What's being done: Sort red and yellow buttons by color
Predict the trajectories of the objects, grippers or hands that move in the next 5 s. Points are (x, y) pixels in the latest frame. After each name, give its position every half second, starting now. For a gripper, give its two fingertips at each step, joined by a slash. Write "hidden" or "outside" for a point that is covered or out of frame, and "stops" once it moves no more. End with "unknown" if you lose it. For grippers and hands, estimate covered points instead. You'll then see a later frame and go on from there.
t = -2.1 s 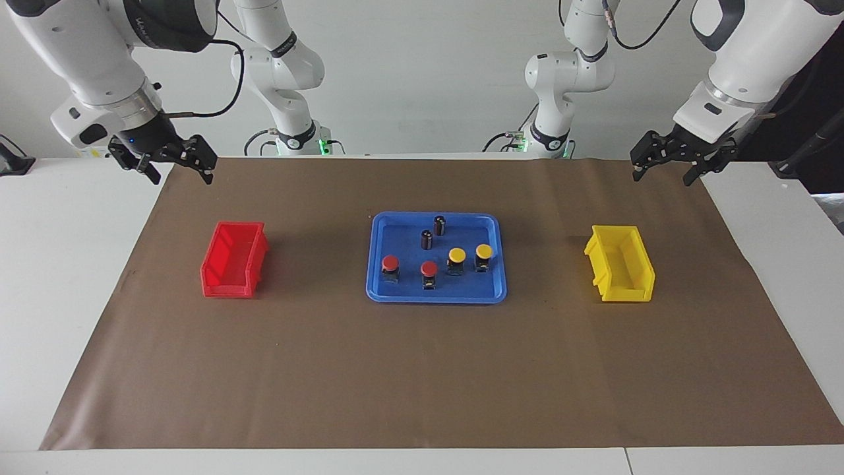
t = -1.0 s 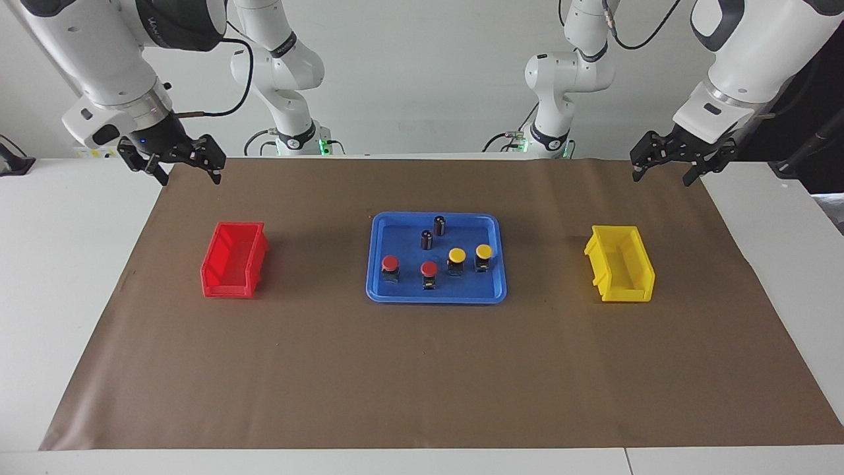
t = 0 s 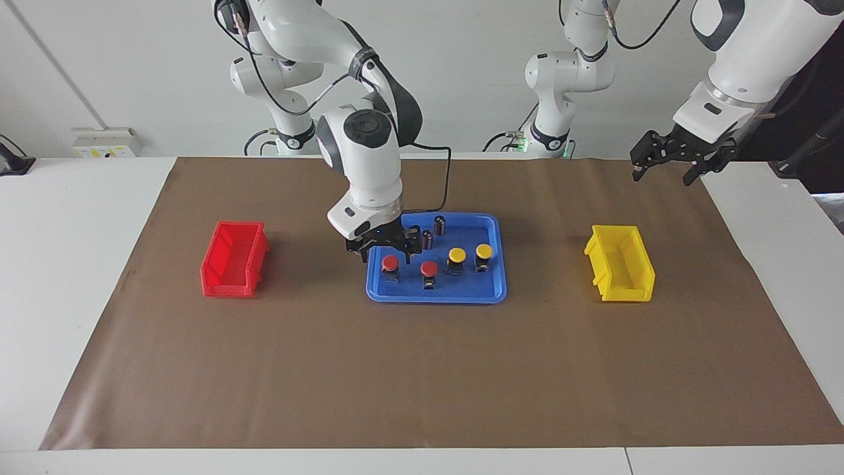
red push button: (390, 268) (390, 268) (384, 266) (365, 260) (262, 237) (227, 239) (231, 242) stops
yellow push button: (483, 257) (483, 257) (483, 257) (483, 257) (483, 257) (483, 257) (483, 257) (501, 256) (562, 252) (624, 247) (624, 250)
robot's left gripper: (639, 177)/(686, 181) (635, 171)/(681, 174) (640, 171)/(686, 174) (559, 213)/(594, 213) (477, 242)/(504, 241) (472, 253)/(498, 251) (476, 253)/(495, 252) (486, 247)/(501, 245) (606, 234)/(624, 233) (636, 238)/(653, 237) (620, 244)/(635, 243)
robot's right gripper: (366, 260)/(406, 262) (374, 265)/(406, 266) (378, 268)/(401, 268) (373, 264)/(390, 264) (236, 228)/(256, 226) (217, 239)/(235, 236) (221, 243)/(238, 240) (226, 245)/(245, 241) (214, 234)/(243, 229) (375, 238)/(405, 237) (423, 273)/(451, 274)

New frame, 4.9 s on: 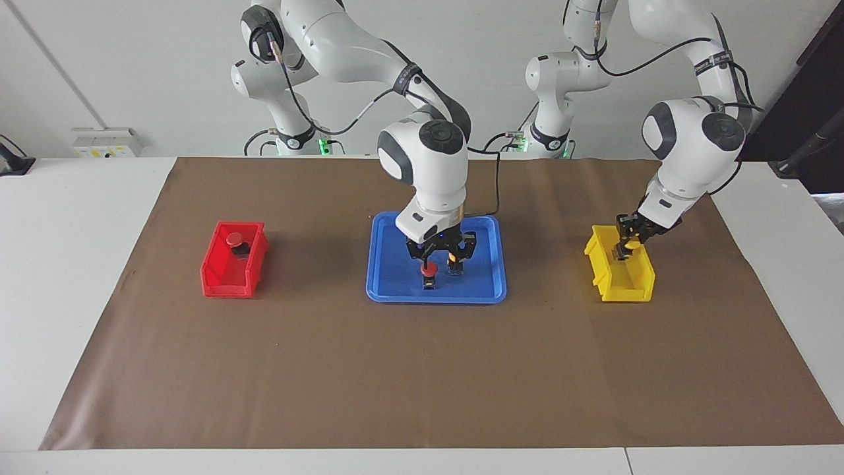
red push button: (429, 274) (429, 274) (429, 274) (321, 267) (227, 262) (226, 265) (226, 265) (230, 271) stops
yellow push button: (456, 260) (456, 260) (456, 260) (456, 260) (456, 260) (456, 260) (456, 260) (456, 261) (484, 262) (590, 266) (639, 265)
robot's left gripper: (625, 243)/(640, 242) (613, 245)/(628, 244) (612, 246)/(633, 244) (643, 213)/(686, 214) (595, 214)/(642, 215) (458, 256)/(496, 256) (442, 255)/(478, 254) (447, 261)/(467, 259) (472, 263)/(488, 261) (602, 264)/(620, 264) (635, 259)/(652, 259)
robot's right gripper: (427, 267)/(455, 268) (421, 274)/(449, 274) (420, 272)/(440, 272) (347, 260)/(366, 259) (213, 263)/(232, 260) (215, 262)/(233, 258) (215, 264)/(232, 260) (224, 270)/(241, 266) (209, 266)/(241, 258) (177, 225)/(222, 217) (142, 184)/(193, 181)

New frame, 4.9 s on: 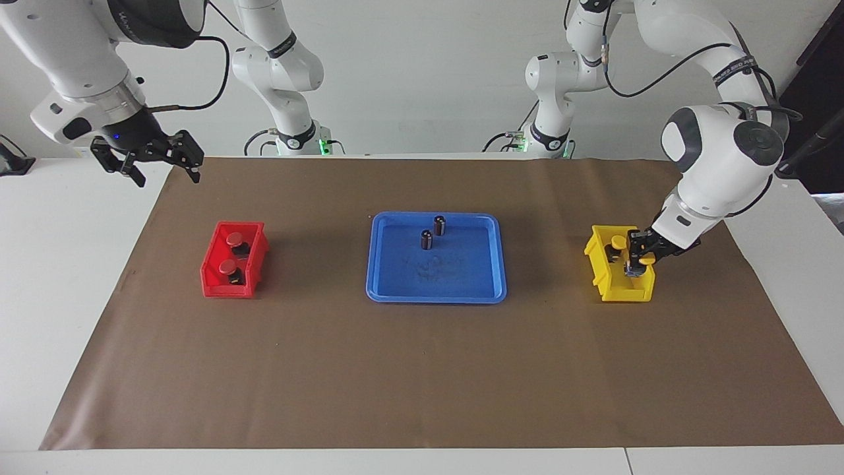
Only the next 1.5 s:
robot's left gripper: (635, 260)/(653, 260) (631, 260)/(647, 259) (621, 269)/(636, 269) (624, 272)/(642, 271)
robot's right gripper: (144, 183)/(194, 180) (164, 185)/(216, 182) stops

